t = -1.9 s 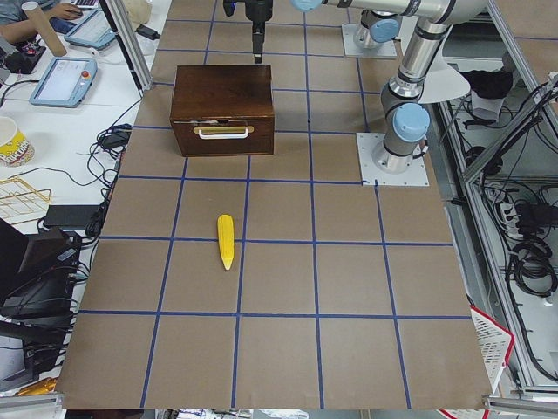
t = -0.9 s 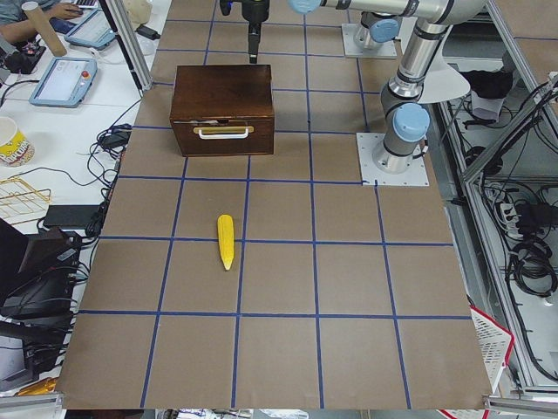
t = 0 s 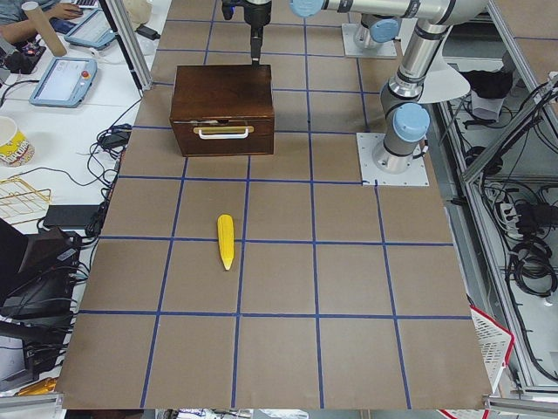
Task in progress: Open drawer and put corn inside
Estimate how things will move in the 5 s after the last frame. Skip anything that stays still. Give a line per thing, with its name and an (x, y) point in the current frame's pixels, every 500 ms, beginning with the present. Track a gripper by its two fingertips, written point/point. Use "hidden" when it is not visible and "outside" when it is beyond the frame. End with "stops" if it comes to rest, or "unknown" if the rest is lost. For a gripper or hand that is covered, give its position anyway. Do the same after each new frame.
robot's left gripper: (256, 67)/(257, 50) (249, 80)/(251, 62) (239, 111)/(240, 87) (227, 138)/(226, 113) (221, 154)/(221, 129) (218, 157)/(219, 132) (217, 157)/(219, 133) (219, 159)/(220, 135) (220, 159)/(220, 135) (221, 159)/(221, 135) (224, 160)/(224, 136)

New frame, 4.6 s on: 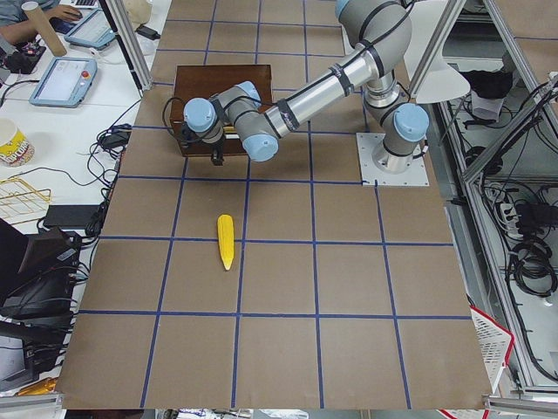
wooden drawer with white handle: (223, 132) (223, 132) (223, 132) (223, 133) (223, 134) (223, 135) (223, 136) (223, 138) (223, 140) stops
robot's left gripper: (222, 159)/(222, 136) (225, 160)/(224, 136) (225, 162)/(225, 139) (225, 164)/(225, 140) (223, 166)/(224, 142) (224, 168)/(224, 145) (224, 171)/(224, 148) (224, 175)/(223, 151) (224, 179)/(223, 154) (225, 183)/(224, 158) (225, 189)/(225, 164)

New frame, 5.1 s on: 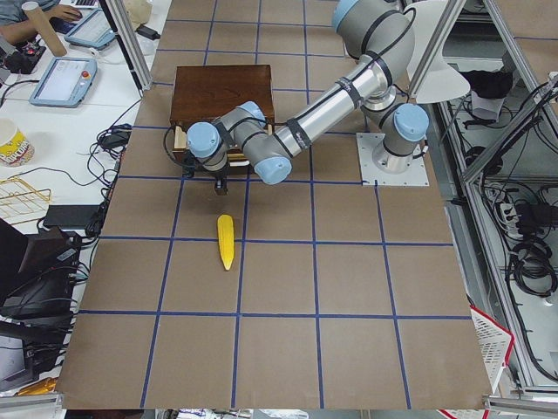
robot's left gripper: (225, 190)/(225, 165) (226, 193)/(225, 168) (225, 194)/(224, 169) (223, 191)/(223, 166) (227, 203)/(236, 179) (223, 216)/(242, 197) (212, 226)/(237, 215) (218, 234)/(244, 228) (214, 232)/(240, 232) (213, 235)/(239, 235) (216, 240)/(229, 240)

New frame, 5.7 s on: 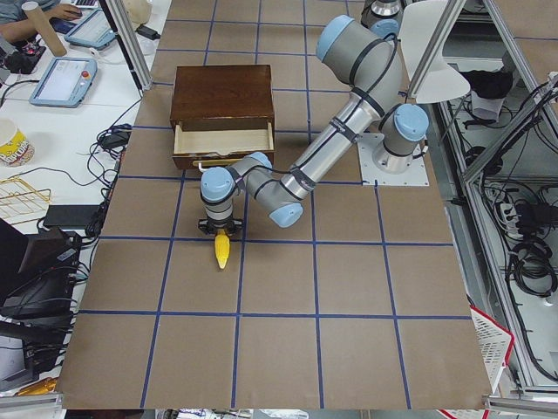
yellow corn cob: (222, 242) (226, 219) (230, 196) (231, 172) (232, 148) (231, 136) (230, 138) (231, 137) (231, 140) (230, 147) (230, 148)
robot's left gripper: (219, 235)/(227, 235) (220, 213)/(229, 212) (218, 186)/(226, 182) (222, 157)/(226, 151) (229, 140)/(230, 133) (227, 144)/(227, 137) (226, 146)/(226, 139) (227, 144)/(228, 137) (227, 145)/(228, 139) (227, 147)/(228, 131) (229, 141)/(230, 124)

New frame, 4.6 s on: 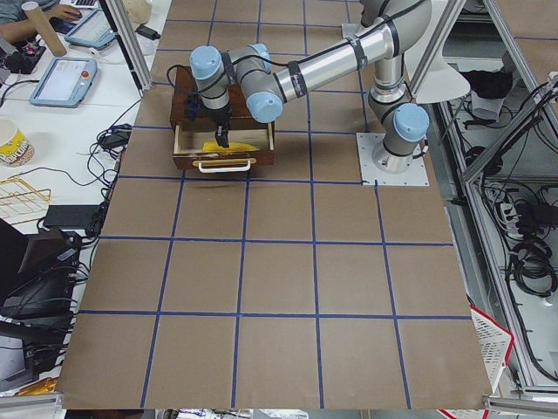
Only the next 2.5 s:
robot's left gripper: (227, 146)/(228, 130) (229, 138)/(231, 121) (237, 116)/(238, 97) (249, 84)/(250, 68) (255, 71)/(256, 55) (257, 71)/(258, 53)

